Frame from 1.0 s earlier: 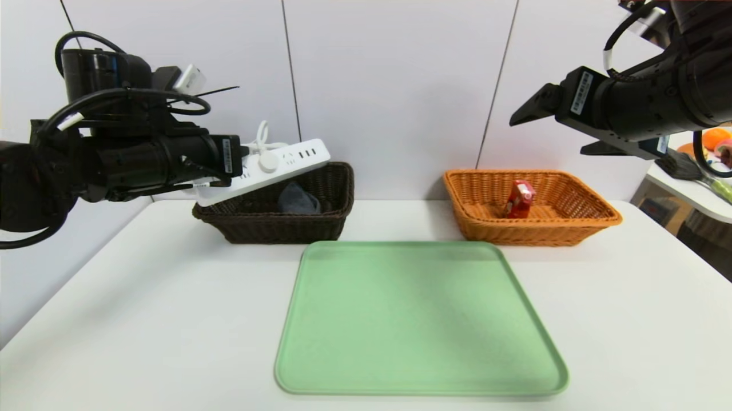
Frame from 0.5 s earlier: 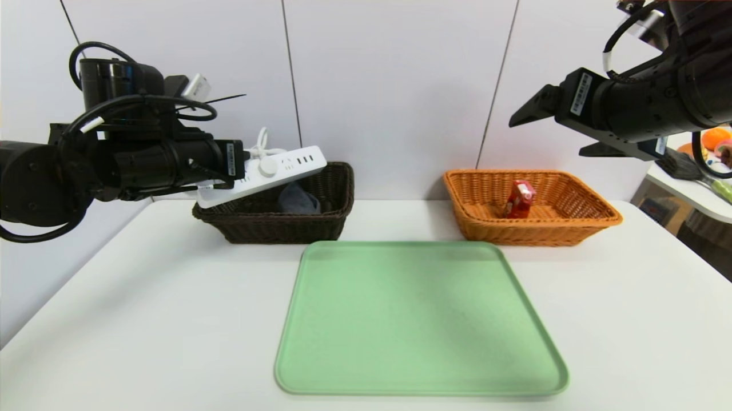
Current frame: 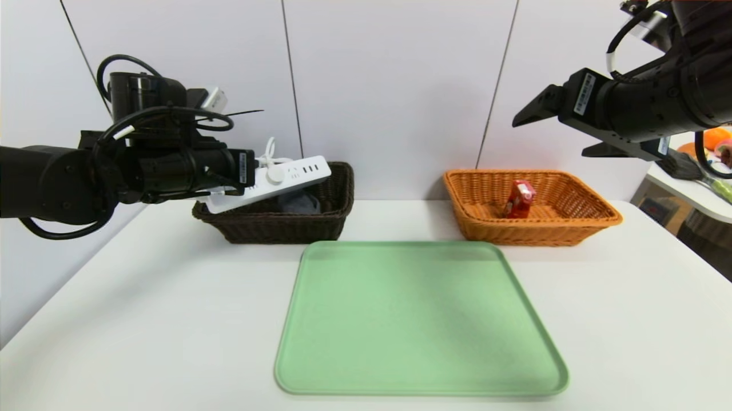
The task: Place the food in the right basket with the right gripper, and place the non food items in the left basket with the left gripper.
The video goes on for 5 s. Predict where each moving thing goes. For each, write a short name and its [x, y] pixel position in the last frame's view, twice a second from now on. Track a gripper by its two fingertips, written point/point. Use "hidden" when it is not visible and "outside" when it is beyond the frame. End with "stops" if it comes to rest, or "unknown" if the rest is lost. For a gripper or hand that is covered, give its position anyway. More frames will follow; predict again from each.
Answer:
robot's left gripper: [253, 163]/[256, 163] [258, 165]/[264, 165] [246, 165]/[277, 167] [240, 164]/[281, 168] [230, 152]/[278, 156] [218, 138]/[270, 147] [184, 149]/[243, 165] [118, 166]/[192, 183] [17, 198]/[112, 213] outside/[75, 273] outside/[63, 362]
robot's right gripper: [527, 115]/[597, 142] [526, 117]/[594, 144] [526, 116]/[594, 144] [526, 115]/[594, 143] [533, 109]/[601, 139] [541, 123]/[615, 140] [554, 176]/[627, 157] [589, 209]/[664, 185] [682, 236]/outside outside [212, 108]/outside

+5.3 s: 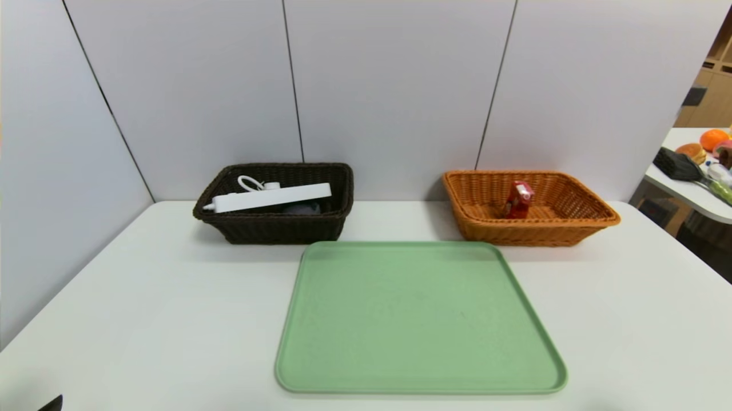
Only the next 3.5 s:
robot's left gripper: outside/[47, 404] outside outside outside outside outside outside outside

